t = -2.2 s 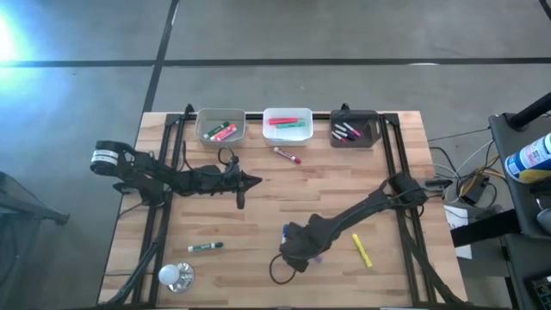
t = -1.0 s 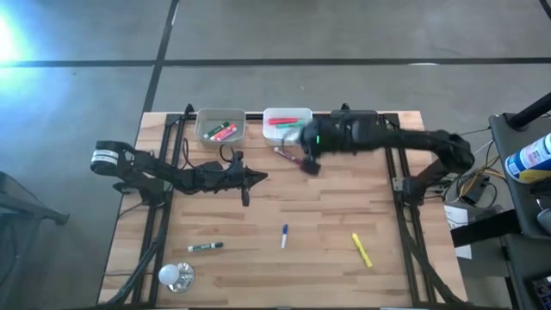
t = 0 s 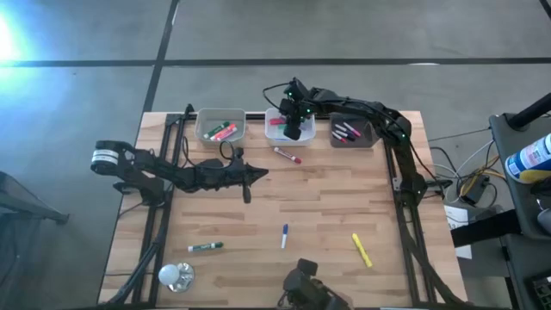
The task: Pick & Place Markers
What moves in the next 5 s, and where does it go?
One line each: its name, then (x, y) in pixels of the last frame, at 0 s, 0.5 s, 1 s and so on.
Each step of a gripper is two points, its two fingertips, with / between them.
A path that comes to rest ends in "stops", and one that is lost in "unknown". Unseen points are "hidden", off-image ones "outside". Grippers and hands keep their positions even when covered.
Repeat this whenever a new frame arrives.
robot's left gripper: (268, 171)/(268, 171) (268, 175)/(268, 175) (271, 177)/(271, 178) (272, 178)/(273, 178) (272, 179)/(272, 179) (273, 178)/(273, 178) (255, 194)/(256, 195) (228, 230)/(231, 237) (220, 239)/(223, 246) (218, 242)/(220, 248) (216, 243)/(217, 246)
robot's right gripper: (285, 123)/(286, 121) (284, 127)/(285, 125) (283, 128)/(284, 123) (289, 120)/(290, 119) (315, 136)/(315, 136) (333, 145)/(333, 145) (333, 156)/(334, 156) stops

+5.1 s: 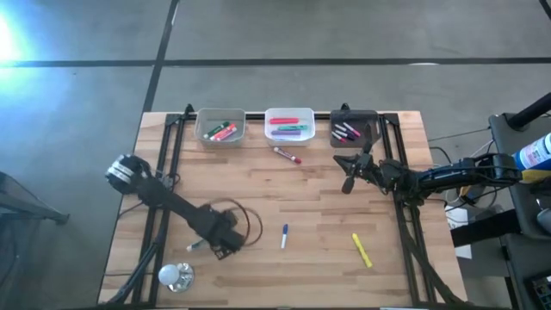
green dry-erase marker: (203, 242) (215, 157) (213, 125) stops
yellow highlighter: (362, 250) (362, 250) (362, 250) (362, 250) (362, 250) (362, 250) (362, 250) (354, 240) (340, 223) (327, 206) hidden
robot's left gripper: (214, 236)/(216, 238) (226, 151)/(228, 153) (222, 113)/(224, 115) (224, 117)/(229, 121) (237, 131)/(239, 134) (244, 162)/(244, 162) (249, 169)/(249, 169) stops
robot's right gripper: (333, 157)/(333, 157) (333, 157)/(333, 157) (333, 157)/(333, 157) (333, 157)/(333, 157) (331, 155)/(331, 155) (327, 169)/(327, 169) (336, 214)/(337, 214) (353, 240)/(360, 236) (353, 241)/(358, 238) (325, 213)/(327, 211) (284, 129)/(285, 127)

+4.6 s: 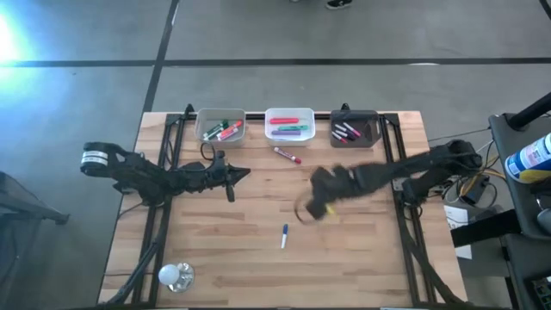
yellow highlighter: (325, 202) hidden (292, 127) (296, 132) stops
robot's left gripper: (251, 171)/(251, 171) (251, 171)/(251, 171) (251, 172)/(251, 172) (251, 173)/(251, 173) (258, 172)/(258, 172) (272, 178)/(272, 178) (278, 190)/(278, 190) (275, 204)/(278, 206) (280, 209)/(286, 212) (284, 225)/(291, 228) (282, 225)/(285, 227)
robot's right gripper: (314, 196)/(316, 193) (282, 123)/(284, 120) (284, 123)/(285, 119) (287, 121)/(288, 119) (309, 144)/(309, 144) (326, 154)/(326, 154) (331, 156)/(331, 156) stops

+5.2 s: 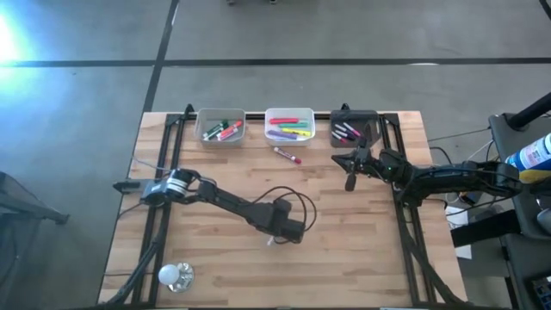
thin white marker with blue cap: (275, 234) (281, 211) (284, 205) (285, 205) (285, 205) (285, 205) (284, 202) (292, 192) (308, 167) (332, 142) (347, 128)
robot's left gripper: (281, 225)/(282, 226) (277, 202)/(278, 202) (277, 195)/(277, 195) (269, 196)/(269, 196) (266, 192)/(266, 192) (260, 187)/(260, 187) stops
robot's right gripper: (331, 157)/(331, 157) (331, 158)/(331, 158) (330, 163)/(330, 163) (323, 172)/(323, 168) (302, 192)/(300, 184) (289, 203)/(286, 196) (287, 205)/(285, 201) (294, 194)/(293, 192) (308, 173)/(308, 171) (348, 131)/(350, 129) (354, 133)/(356, 131)

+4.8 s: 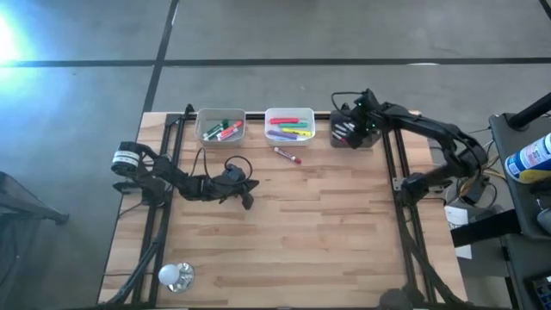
dark red dry-erase marker: (288, 155) (288, 155) (288, 155) (288, 155) (288, 155) (288, 157) (288, 162) (287, 176) (286, 187) (286, 190) (278, 180)
robot's left gripper: (260, 183)/(260, 183) (260, 184)/(260, 184) (258, 184)/(258, 184) (262, 180)/(262, 180) (262, 180)/(262, 180) (262, 180)/(262, 180) (262, 179)/(263, 180) (262, 175)/(265, 179) (273, 184)/(275, 187) (276, 188)/(276, 192) (276, 184)/(276, 186)
robot's right gripper: (356, 132)/(357, 131) (355, 130)/(359, 126) (336, 144)/(336, 144) (321, 161)/(322, 159) (298, 166)/(303, 158) (293, 168)/(296, 162) (298, 168)/(299, 166) (302, 182)/(302, 180) (299, 192)/(299, 189) stops

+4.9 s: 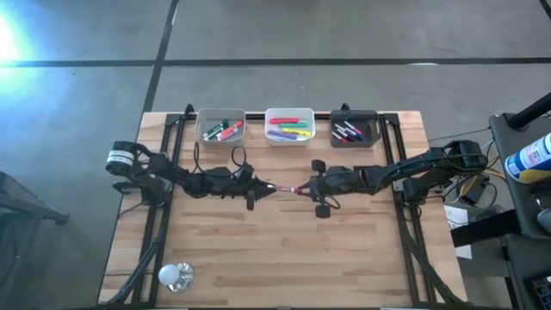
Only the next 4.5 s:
dark red dry-erase marker: (285, 189) (252, 144) (225, 127) (223, 129) stops
robot's left gripper: (276, 188)/(276, 190) (252, 148)/(254, 150) (218, 129)/(221, 130) (215, 130)/(221, 131) (227, 137)/(230, 139) (233, 161)/(233, 161) (223, 162)/(223, 162) (219, 165)/(219, 165) stops
robot's right gripper: (298, 193)/(298, 190) (299, 189)/(300, 179) (299, 188)/(299, 180) (299, 187)/(299, 181) (306, 186)/(306, 185) (336, 182)/(336, 182) (350, 179)/(350, 179) (349, 180)/(349, 180) (349, 171)/(349, 171) (348, 171)/(348, 171)

